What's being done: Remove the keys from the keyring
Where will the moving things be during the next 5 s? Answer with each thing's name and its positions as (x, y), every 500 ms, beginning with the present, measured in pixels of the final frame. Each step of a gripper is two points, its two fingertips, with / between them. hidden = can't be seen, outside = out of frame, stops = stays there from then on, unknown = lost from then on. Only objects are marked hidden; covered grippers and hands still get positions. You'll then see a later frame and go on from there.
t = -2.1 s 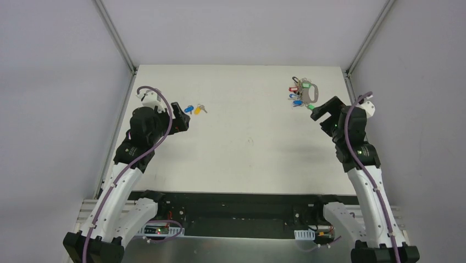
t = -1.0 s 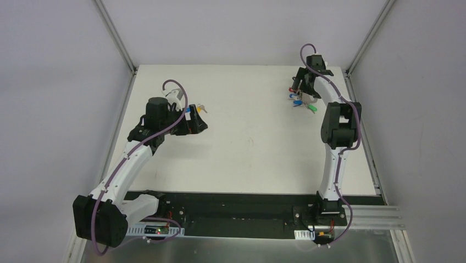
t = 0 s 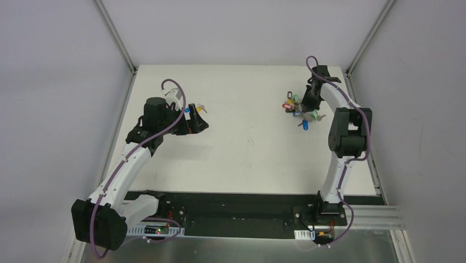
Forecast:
metal keyring holder with coloured keys: (303, 111) (285, 122) (272, 126) (270, 127) (269, 127) (267, 128) (256, 142) (236, 150) (230, 150) (228, 147) (239, 153)
robot's left gripper: (192, 126)/(208, 125) (193, 123)/(209, 122) (218, 125)/(229, 129) (242, 129)/(249, 137) (249, 123)/(255, 136) (262, 129)/(262, 130) (243, 140)/(243, 140) (230, 149)/(230, 149) (231, 146)/(231, 146) (235, 138)/(235, 138) (237, 136)/(237, 136)
robot's right gripper: (304, 111)/(304, 111) (289, 108)/(289, 108) (275, 112)/(275, 112) (273, 112)/(273, 112) (270, 113)/(270, 113) (271, 112)/(272, 113) (272, 132)/(285, 128) (251, 154)/(258, 135) (237, 157)/(245, 138) (218, 158)/(225, 137) (221, 145)/(225, 138)

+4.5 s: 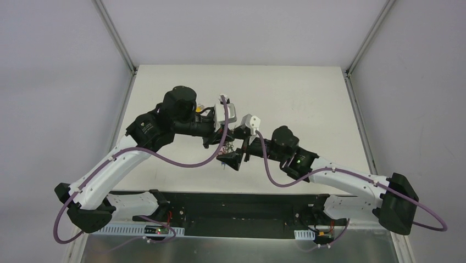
metal keyring holder with coloured keys: (227, 147) (240, 153) (252, 159) (255, 162) (256, 165) (256, 165) (256, 164) (253, 160) (245, 156) stops
robot's left gripper: (235, 138)/(235, 138) (237, 136)/(237, 136) (227, 118)/(235, 131) (232, 138)/(234, 154) (236, 134)/(236, 153) (237, 144)/(235, 155) (237, 154)/(237, 154) (236, 151)/(236, 151) (233, 152)/(233, 152) stops
robot's right gripper: (217, 157)/(225, 135) (222, 146)/(226, 138) (235, 158)/(238, 149) (245, 164)/(246, 154) (240, 174)/(237, 165) (238, 169)/(236, 160) (236, 164)/(235, 158) (241, 166)/(242, 150) (249, 163)/(255, 147) (245, 159)/(249, 146) (243, 159)/(247, 146)

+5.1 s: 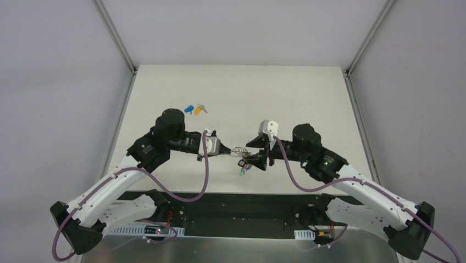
metal keyring holder with coloured keys: (243, 158) (246, 150) (248, 143) (250, 126) (251, 107) (251, 98) (248, 100) (248, 103) (249, 119) (243, 142) (237, 164)
robot's left gripper: (232, 152)/(232, 152) (232, 152)/(232, 152) (233, 137)/(234, 145) (233, 121)/(237, 135) (221, 117)/(234, 135) (238, 120)/(245, 141) (250, 111)/(254, 127) (252, 117)/(252, 117) (243, 126)/(243, 126) (240, 131)/(240, 131) (238, 151)/(238, 151)
robot's right gripper: (243, 159)/(246, 146) (238, 158)/(238, 154) (243, 148)/(243, 146) (249, 122)/(249, 121) (253, 98)/(253, 96) (249, 101)/(250, 99) (248, 102)/(249, 100) (248, 104)/(248, 102) (252, 121)/(254, 114) (260, 147)/(268, 136) (255, 147)/(261, 137)

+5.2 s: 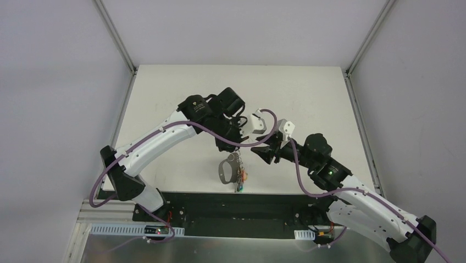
metal keyring holder with coloured keys: (233, 171) (238, 173) (240, 164) (244, 153) (248, 153) (249, 154) (248, 152) (247, 145) stops
robot's left gripper: (234, 151)/(234, 151) (236, 146)/(236, 146) (241, 148)/(241, 148) (244, 148)/(244, 148) (247, 143)/(247, 143) (248, 142)/(248, 142) (245, 136)/(245, 136) (246, 135)/(246, 135) (248, 136)/(248, 136) (247, 134)/(247, 134) (243, 137)/(243, 137)
robot's right gripper: (251, 148)/(256, 139) (248, 154)/(250, 146) (242, 161)/(246, 148) (241, 160)/(247, 145) (245, 153)/(253, 139) (250, 147)/(261, 134) (254, 152)/(264, 139) (246, 146)/(257, 135) (238, 143)/(251, 134) (254, 137)/(255, 136) (260, 142)/(260, 142)

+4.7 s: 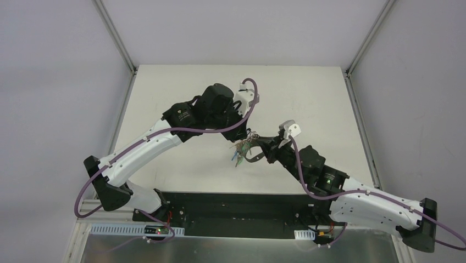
metal keyring holder with coloured keys: (248, 148) (247, 147) (246, 145) (244, 151) (241, 158) (241, 164) (239, 168) (238, 167) stops
robot's left gripper: (247, 135)/(247, 135) (243, 139)/(243, 139) (241, 138)/(241, 138) (240, 143)/(240, 143) (237, 148)/(237, 148) (235, 154)/(235, 154) stops
robot's right gripper: (258, 138)/(258, 138) (261, 145)/(261, 145) (253, 160)/(260, 151) (256, 149)/(261, 143) (251, 140)/(257, 134) (250, 141)/(254, 137) (243, 151)/(246, 147) (238, 157)/(239, 153) (237, 158)/(237, 157) (238, 159)/(238, 159) (240, 167)/(242, 162)

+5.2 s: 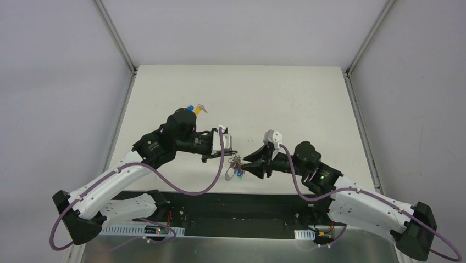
robot's right gripper: (241, 167)/(243, 159) (237, 160)/(239, 153) (236, 157)/(236, 157) (240, 160)/(240, 160) (239, 164)/(241, 157) (238, 162)/(240, 155) (238, 157)/(238, 157) (240, 160)/(240, 160) (242, 164)/(243, 158) (240, 161)/(241, 155) (238, 158)/(238, 156)

